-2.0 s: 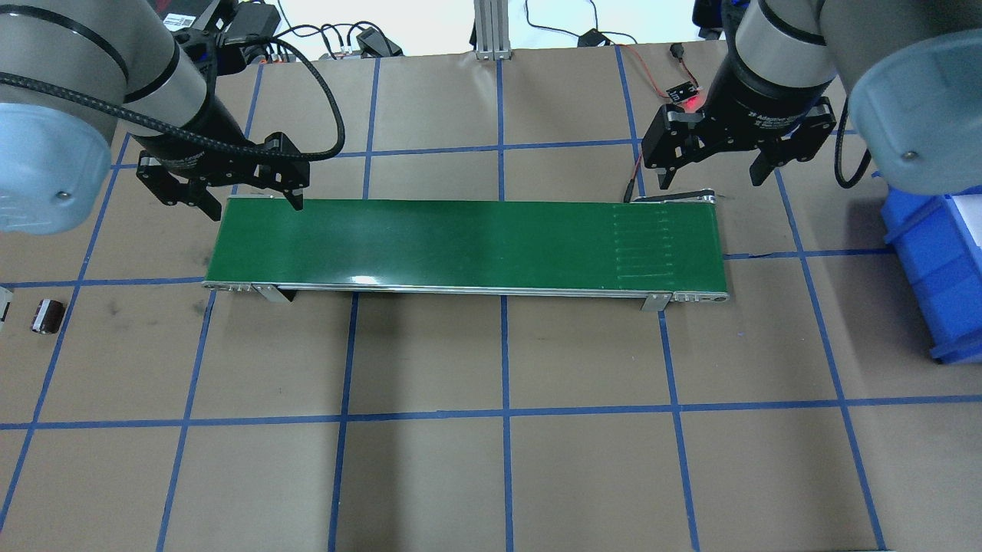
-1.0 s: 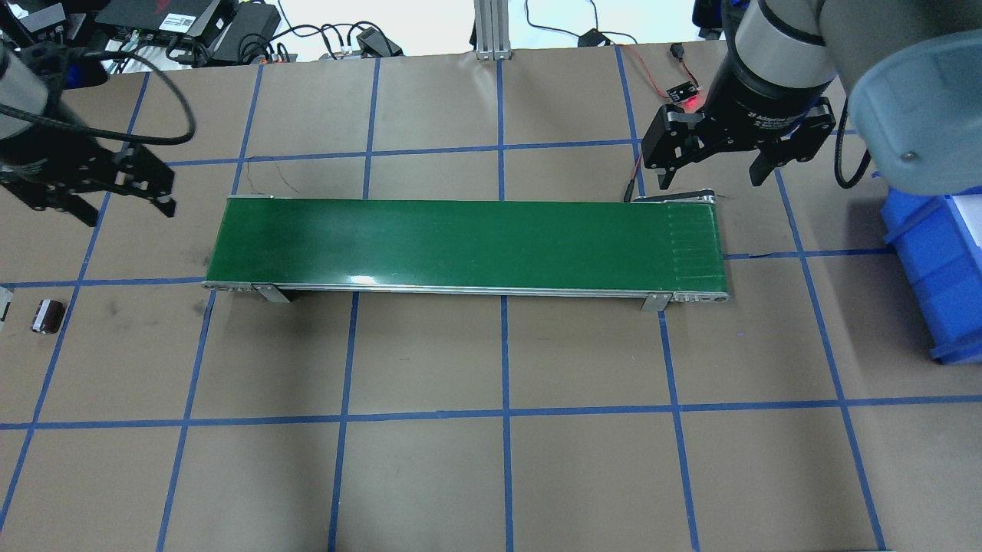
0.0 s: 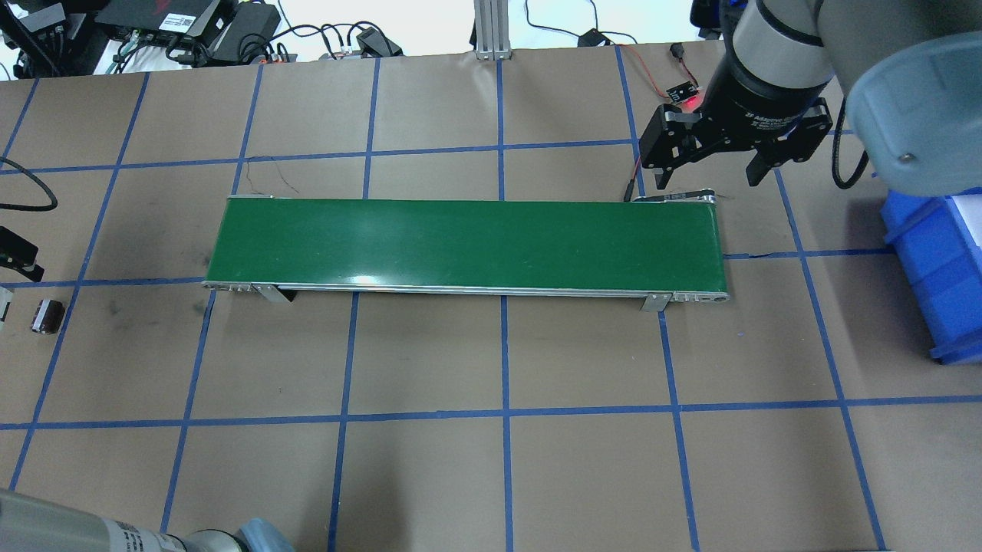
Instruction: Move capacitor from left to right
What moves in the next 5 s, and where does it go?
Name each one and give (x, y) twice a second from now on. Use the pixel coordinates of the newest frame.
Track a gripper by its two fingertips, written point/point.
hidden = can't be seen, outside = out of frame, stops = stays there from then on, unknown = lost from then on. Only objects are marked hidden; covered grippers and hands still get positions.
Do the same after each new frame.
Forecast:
small dark cylindrical capacitor: (48, 316) (48, 316) (48, 316) (47, 315) (16, 288) (105, 242) (223, 194) (243, 215) (250, 224) (275, 223) (304, 224)
robot's left gripper: outside/(33, 274) (5, 309)/(60, 304) (14, 319)/(64, 316) (34, 324)/(56, 323) outside/(19, 302) (75, 209)/(97, 212) (210, 196)/(230, 199) (226, 214)/(244, 218) (217, 228)/(246, 230) (168, 232)/(235, 228) (152, 236)/(227, 231)

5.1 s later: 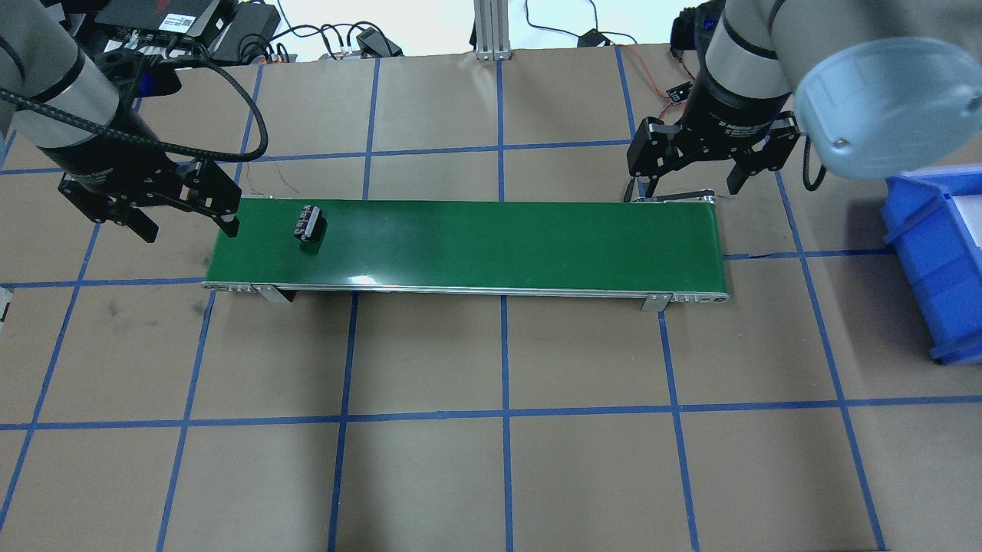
small dark cylindrical capacitor: (308, 224) (334, 224) (363, 224) (392, 224) (420, 225) (448, 225) (477, 225) (504, 226) (533, 227) (567, 227) (596, 227)
robot's right gripper: (647, 191)/(724, 188) (619, 203)/(682, 200) (613, 221)/(669, 220) (620, 225)/(674, 227) (619, 225)/(672, 228) (618, 224)/(671, 227) (617, 224)/(670, 227) (616, 223)/(670, 227) (616, 224)/(670, 228) (614, 222)/(668, 226) (602, 217)/(657, 224)

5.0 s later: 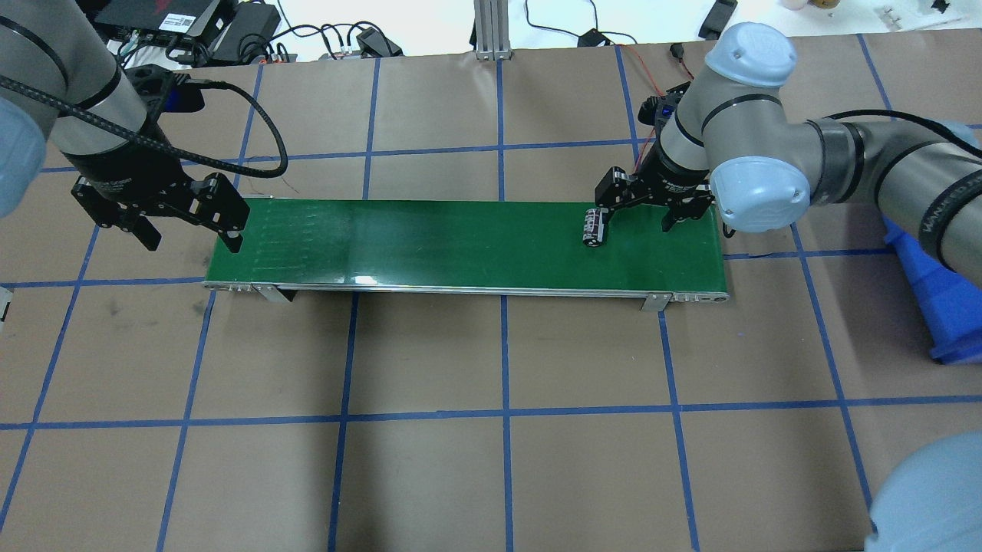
small dark cylindrical capacitor: (594, 227) (622, 227) (653, 224) (714, 201) (818, 176) hidden hidden hidden hidden hidden hidden
robot's left gripper: (159, 244)/(234, 246) (159, 246)/(235, 248) (159, 246)/(235, 248) (159, 246)/(235, 248) (159, 245)/(235, 247) (171, 237)/(246, 237) (179, 236)/(253, 236) (187, 236)/(261, 238) stops
robot's right gripper: (603, 217)/(658, 224) (596, 221)/(647, 229) (630, 225)/(659, 227) (681, 194)/(702, 194) (839, 171)/(863, 169) outside (974, 243)/outside (969, 242)/outside (973, 188)/outside (871, 132)/(944, 118) (690, 158)/(770, 148)

